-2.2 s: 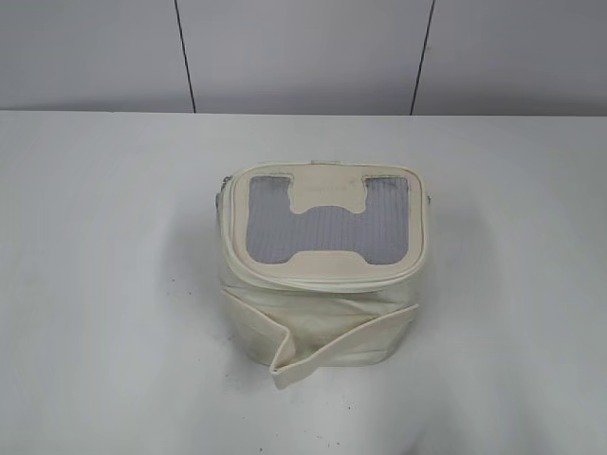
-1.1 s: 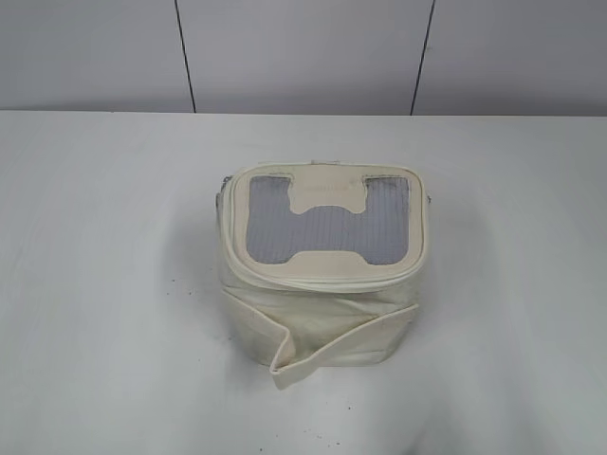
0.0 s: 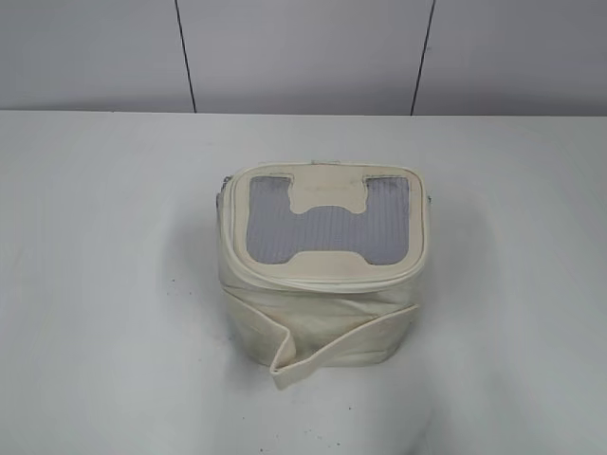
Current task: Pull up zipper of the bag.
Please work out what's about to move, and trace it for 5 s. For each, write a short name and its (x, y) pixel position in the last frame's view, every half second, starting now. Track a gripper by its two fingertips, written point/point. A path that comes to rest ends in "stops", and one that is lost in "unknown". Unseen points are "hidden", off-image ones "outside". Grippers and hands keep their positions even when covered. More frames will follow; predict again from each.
robot's left gripper: outside outside outside/(16, 120) (66, 110)/(88, 103) (124, 167)/(139, 161) (166, 184)/(178, 191) (170, 194)/(184, 202) (170, 179)/(187, 196) (195, 174)/(213, 207) (211, 174)/(220, 193) (204, 218)/(204, 218)
robot's right gripper: outside outside (572, 64)/outside (431, 28)/(466, 7) (292, 83)/(309, 68) (267, 159)/(282, 142) (266, 178)/(278, 164) (272, 175)/(273, 173) stops

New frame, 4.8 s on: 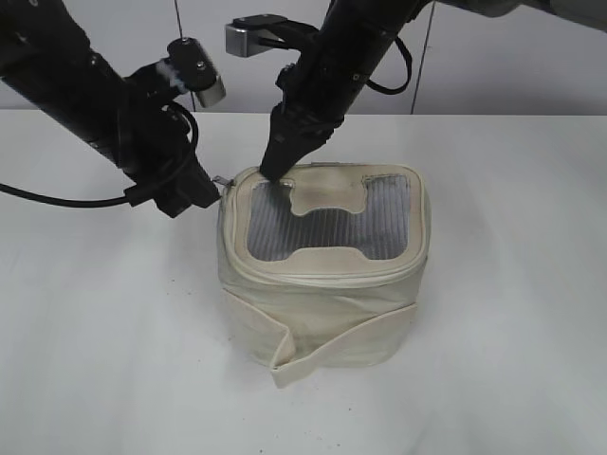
metal ring zipper pull: (218, 187) (214, 205) (205, 223) (212, 285) (335, 309) (336, 312) stops
robot's left gripper: (212, 198)/(212, 198) (200, 232)/(200, 232) (186, 246)/(186, 246) (195, 317)/(195, 317) (332, 344)/(332, 344) (339, 347)/(341, 349) (254, 307)/(286, 353) (210, 140)/(249, 165) (301, 95)/(329, 117) (374, 138)/(397, 155) (365, 144)/(389, 159)
robot's right gripper: (272, 174)/(274, 172) (273, 174)/(274, 172) (275, 174)/(276, 173) (275, 174)/(277, 173) (276, 174)/(277, 173) (276, 174)/(278, 173) (273, 172)/(293, 163) (331, 102)/(354, 93) (458, 85)/(486, 80) (504, 171)/(533, 168) (505, 186)/(534, 183)

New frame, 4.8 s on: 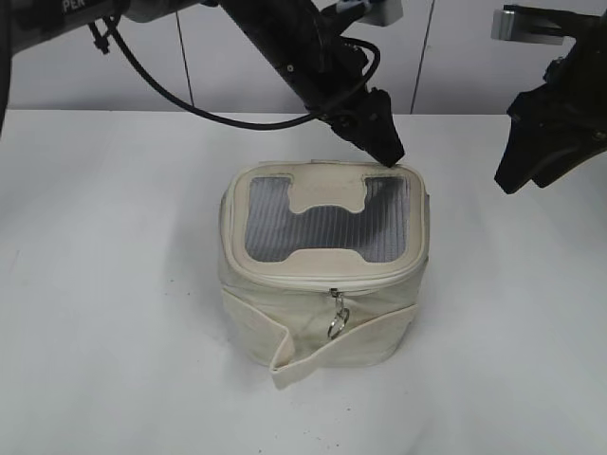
metal ring zipper pull: hidden hidden hidden hidden hidden hidden hidden hidden (433, 230) (439, 243) (429, 281)
robot's left gripper: (373, 144)/(395, 160) (364, 124)/(390, 141) (356, 156)/(380, 179) (369, 183)/(383, 196) (375, 188)/(378, 190) stops
robot's right gripper: (505, 186)/(534, 183) (505, 186)/(534, 183) (505, 186)/(534, 183) (503, 186)/(533, 183) (498, 192)/(524, 189) (448, 256)/(466, 248) (424, 244)/(443, 232) (403, 229)/(410, 224) (429, 243)/(429, 243) (449, 258)/(450, 258) (451, 294)/(451, 294)

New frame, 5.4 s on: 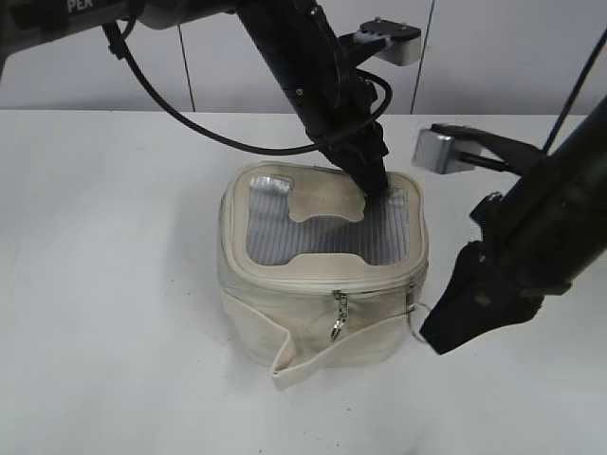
metal ring zipper pull: (340, 317) (334, 317) (325, 317) (321, 319) stops
metal ring zipper pull: (419, 316) (353, 314) (340, 319) (334, 320) stops
robot's left gripper: (373, 186)/(375, 188) (371, 189)/(373, 191) (372, 187)/(376, 190) (322, 115)/(337, 128) outside outside outside stops
robot's right gripper: (433, 341)/(433, 341) (301, 335)/(302, 335) (334, 319)/(377, 289) (451, 219)/(506, 212) (575, 195)/outside outside outside outside stops

